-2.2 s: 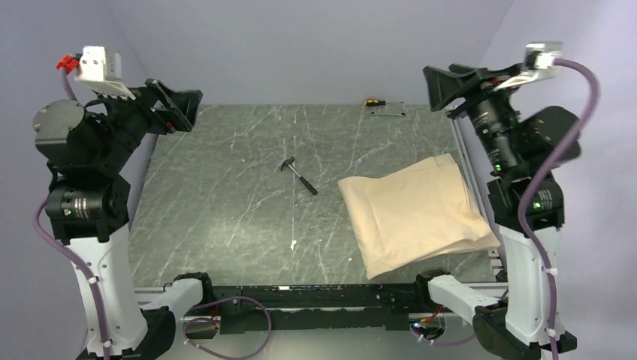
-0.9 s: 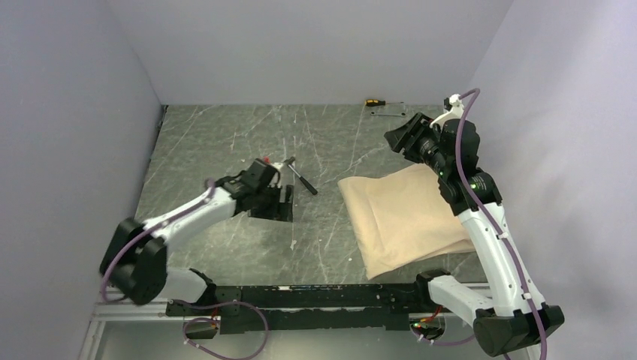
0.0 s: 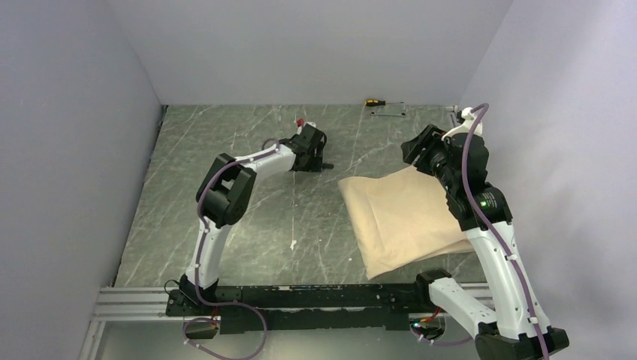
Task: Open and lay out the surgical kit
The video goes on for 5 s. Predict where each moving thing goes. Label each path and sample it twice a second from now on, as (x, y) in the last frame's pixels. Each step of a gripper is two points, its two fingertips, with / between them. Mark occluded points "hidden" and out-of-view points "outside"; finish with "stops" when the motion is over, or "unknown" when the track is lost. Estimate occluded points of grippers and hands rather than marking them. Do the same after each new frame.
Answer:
black-handled hammer: (312, 163) (299, 131) (278, 120) hidden hidden hidden (279, 115) stops
robot's left gripper: (293, 167)/(314, 168) (286, 137)/(305, 135) (263, 120)/(280, 114) (284, 133)/(297, 129) (289, 128)/(297, 126) (288, 120)/(299, 117) (290, 133)/(312, 126) (325, 199)/(349, 194) (343, 210)/(367, 207) (356, 209)/(365, 208) (350, 200)/(352, 199)
robot's right gripper: (405, 144)/(421, 151) (402, 147)/(419, 154) (394, 147)/(409, 154) (399, 142)/(414, 150) (403, 148)/(418, 156) (401, 153)/(416, 161) (400, 162)/(418, 171) (409, 185)/(428, 195) (418, 189)/(436, 201) (419, 187)/(437, 198) (415, 185)/(434, 196)

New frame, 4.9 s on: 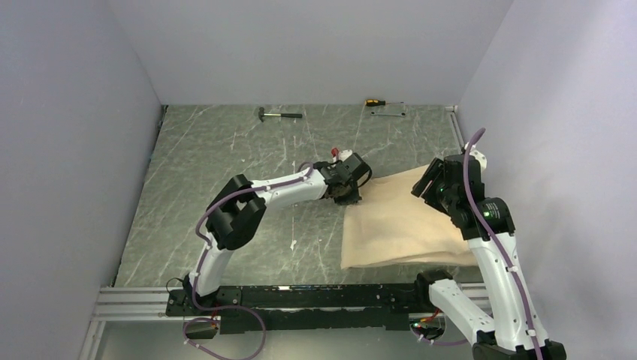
beige surgical kit cloth wrap: (411, 220) (382, 196) (358, 172) (344, 162) stops
robot's left gripper: (352, 201)/(354, 201) (325, 177)/(327, 176) (294, 152)/(297, 151) (293, 143)/(297, 142) (290, 145)/(295, 143) (280, 142)/(294, 136) (262, 114)/(284, 107) (279, 111)/(299, 103) (316, 135)/(330, 123) (330, 137)/(338, 123) (327, 146)/(335, 135)
robot's right gripper: (416, 186)/(435, 197) (407, 175)/(426, 185) (400, 172)/(418, 181) (393, 169)/(405, 179) (390, 178)/(399, 188) (389, 172)/(396, 182) (391, 175)/(395, 179) (391, 164)/(391, 164) (366, 149)/(366, 149) (332, 156)/(332, 156) (317, 165)/(317, 165)

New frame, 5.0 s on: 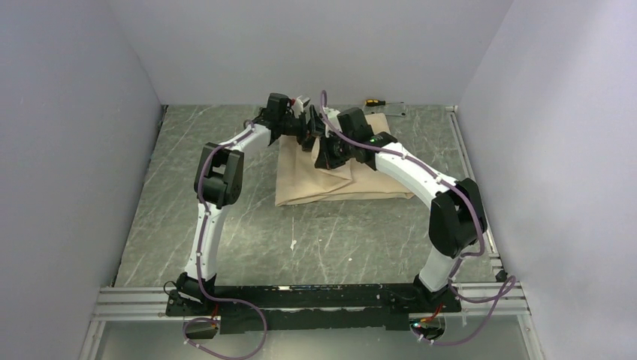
beige surgical kit cloth wrap: (340, 161) (332, 161) (321, 160) (311, 159) (298, 162) (293, 164) (291, 166) stops
robot's left gripper: (326, 148)/(335, 137) (326, 147)/(326, 147) (297, 137)/(297, 137) (228, 136)/(228, 136) (182, 141)/(182, 141) (149, 133)/(177, 141) (171, 147)/(197, 147) (183, 172)/(204, 163) (172, 182)/(192, 176) (154, 172)/(181, 166) (148, 161)/(172, 154)
robot's right gripper: (316, 165)/(316, 165) (309, 167)/(312, 166) (330, 157)/(348, 153) (365, 155)/(385, 157) (372, 156)/(391, 160) (372, 156)/(390, 160) (372, 154)/(390, 157) (382, 143)/(401, 148) (386, 148)/(404, 154) stops

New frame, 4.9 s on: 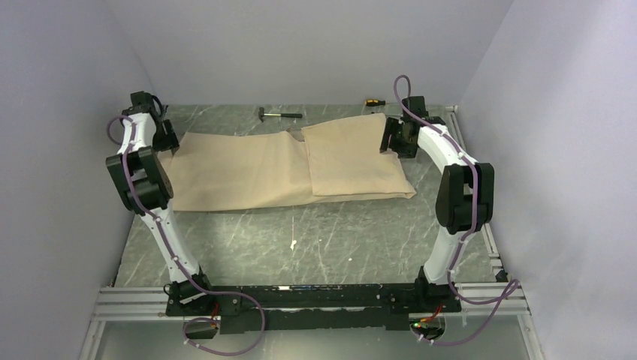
robot's left gripper: (149, 161)/(172, 154) (157, 164)/(171, 159) (162, 164)/(164, 163) (163, 163)/(163, 163) (163, 160)/(163, 160) (158, 154)/(158, 154) (144, 147)/(160, 146) (176, 111)/(198, 111) (198, 164)/(215, 158) (189, 176)/(203, 170) (186, 176)/(199, 170)
robot's right gripper: (382, 151)/(399, 156) (384, 154)/(401, 158) (384, 156)/(402, 160) (383, 156)/(401, 161) (379, 159)/(390, 163) (373, 164)/(379, 168) (366, 157)/(378, 164) (355, 138)/(372, 142) (298, 171)/(317, 163) (294, 188)/(311, 174) (301, 184)/(312, 173)

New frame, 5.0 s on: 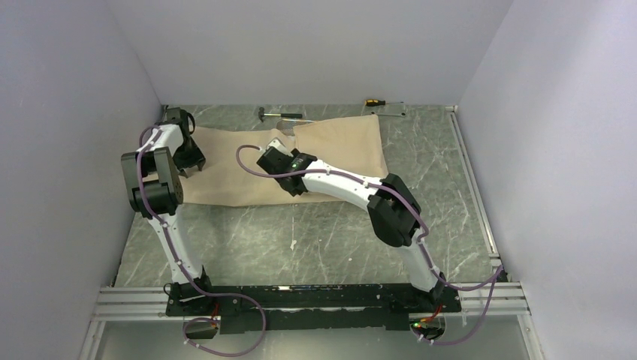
beige surgical kit cloth wrap: (277, 163) (277, 163) (286, 164) (295, 164) (309, 164) (314, 164) stops
robot's left gripper: (187, 176)/(199, 170) (184, 176)/(196, 169) (185, 174)/(195, 168) (185, 173)/(194, 168) (183, 173)/(193, 168) (178, 174)/(188, 169) (178, 173)/(189, 168) (168, 174)/(180, 171) (150, 175)/(163, 171) (177, 143)/(197, 137) (182, 168)/(201, 163)
robot's right gripper: (301, 184)/(312, 173) (313, 182)/(315, 181) (368, 157)/(368, 157) (438, 175)/(438, 175) (472, 181)/(473, 181) (478, 183)/(495, 181) (440, 160)/(455, 164) (435, 172)/(448, 179) (414, 143)/(431, 149) (366, 150)/(384, 153) (365, 160)/(374, 162)

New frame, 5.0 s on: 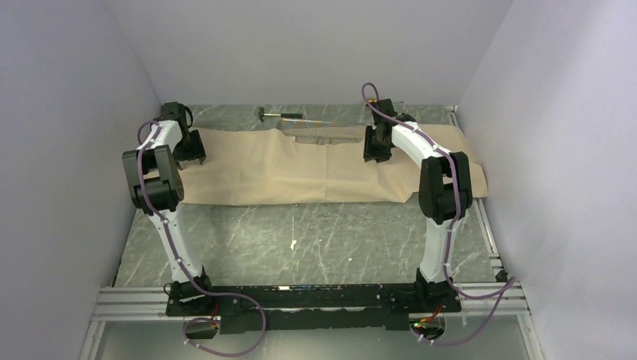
metal mesh instrument tray: (325, 147) (316, 147) (312, 147) stops
robot's left gripper: (182, 168)/(200, 163) (175, 167)/(193, 164) (156, 166)/(174, 162) (158, 164)/(179, 160) (173, 165)/(194, 160) stops
robot's right gripper: (365, 161)/(374, 162) (361, 161)/(365, 162) (353, 162)/(357, 163) (345, 144)/(361, 147) (401, 146)/(418, 152) (424, 171)/(441, 175) (445, 180)/(461, 183) (417, 121)/(435, 126) (391, 133)/(407, 136) (402, 144)/(414, 145) (410, 144)/(416, 144)

